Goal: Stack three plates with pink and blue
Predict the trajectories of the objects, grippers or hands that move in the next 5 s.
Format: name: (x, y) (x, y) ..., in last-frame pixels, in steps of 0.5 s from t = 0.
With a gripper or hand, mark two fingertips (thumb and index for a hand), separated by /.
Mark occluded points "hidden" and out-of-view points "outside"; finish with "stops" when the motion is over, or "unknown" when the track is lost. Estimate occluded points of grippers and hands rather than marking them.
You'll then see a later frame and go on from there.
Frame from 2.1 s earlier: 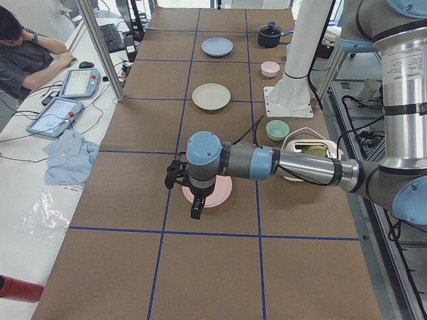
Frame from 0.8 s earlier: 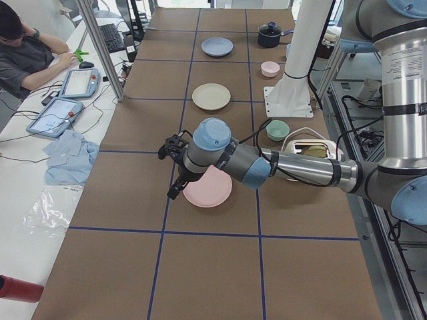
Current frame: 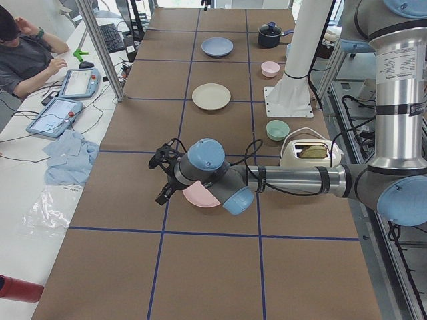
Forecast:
pink plate: (207, 187) (207, 186) (207, 185) (207, 184) (208, 179) (204, 168) (198, 156) (192, 124) (186, 92) (196, 94) (207, 95)
left gripper: (159, 204)/(162, 200) (174, 207)/(176, 202) (188, 209)/(189, 204) (203, 212)/(203, 206) (205, 208)/(205, 203) (200, 199)/(200, 194) (194, 188)/(194, 184) (191, 150)/(191, 146) (188, 111)/(188, 108) (198, 110)/(198, 106) (208, 109)/(209, 105)
human hand on the right: (19, 28)/(15, 19) (30, 42)/(25, 39) (40, 56)/(35, 59) (50, 70)/(46, 78) stops

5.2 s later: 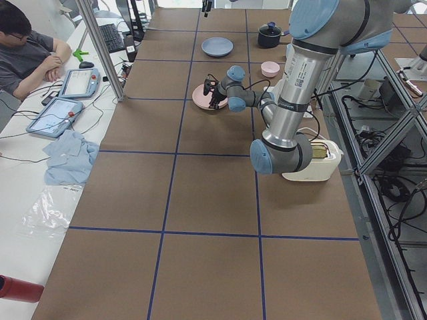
blue plate: (217, 47) (217, 47) (217, 47) (217, 47) (217, 47) (214, 47) (209, 47) (200, 51) (193, 62) (204, 78) (211, 90)
left gripper: (212, 108)/(213, 104) (201, 118)/(202, 115) (189, 129)/(191, 125) (181, 137)/(183, 134) (181, 138)/(183, 135) (181, 139)/(183, 135) (181, 139)/(183, 135) (179, 140)/(181, 136) (172, 144)/(175, 141) (165, 153)/(167, 149) (160, 159)/(163, 156)
right gripper: (205, 17)/(207, 17) (209, 24)/(210, 24) (213, 31)/(214, 30) (216, 37)/(217, 35) (217, 39)/(218, 37) (214, 39)/(215, 37) (209, 39)/(210, 37) (202, 43)/(203, 41) (197, 54)/(199, 52) (208, 69)/(209, 66) (212, 75)/(213, 72)
human hand on the left: (57, 57)/(63, 63) (57, 58)/(63, 63) (57, 58)/(63, 63) (57, 58)/(63, 63) (57, 58)/(63, 63) (44, 51)/(46, 53) (21, 39)/(18, 36) (7, 32)/(2, 26) stops

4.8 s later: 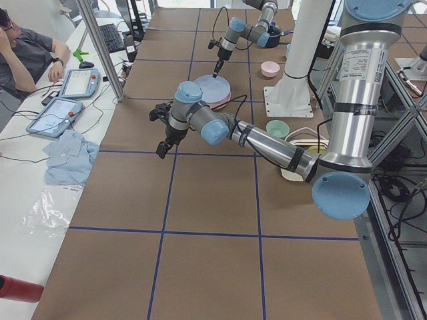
left gripper: (160, 158)/(163, 155) (161, 160)/(164, 157) (162, 163)/(165, 160) (159, 188)/(161, 184) (156, 215)/(159, 211) (165, 228)/(167, 223) (173, 240)/(175, 235) (177, 241)/(179, 237) (178, 238)/(180, 233) stops
right gripper: (214, 77)/(216, 75) (208, 71)/(209, 68) (201, 64)/(203, 62) (198, 39)/(200, 38) (195, 14)/(197, 13) outside outside outside outside outside outside
human hand on the left: (7, 34)/(1, 27) (8, 33)/(2, 26) (10, 32)/(3, 24) (12, 33)/(6, 26) (13, 36)/(8, 29) (9, 38)/(5, 31) (5, 39)/(2, 33) (23, 45)/(23, 41) (52, 51)/(56, 51) (75, 57)/(82, 59) (75, 57)/(83, 59)

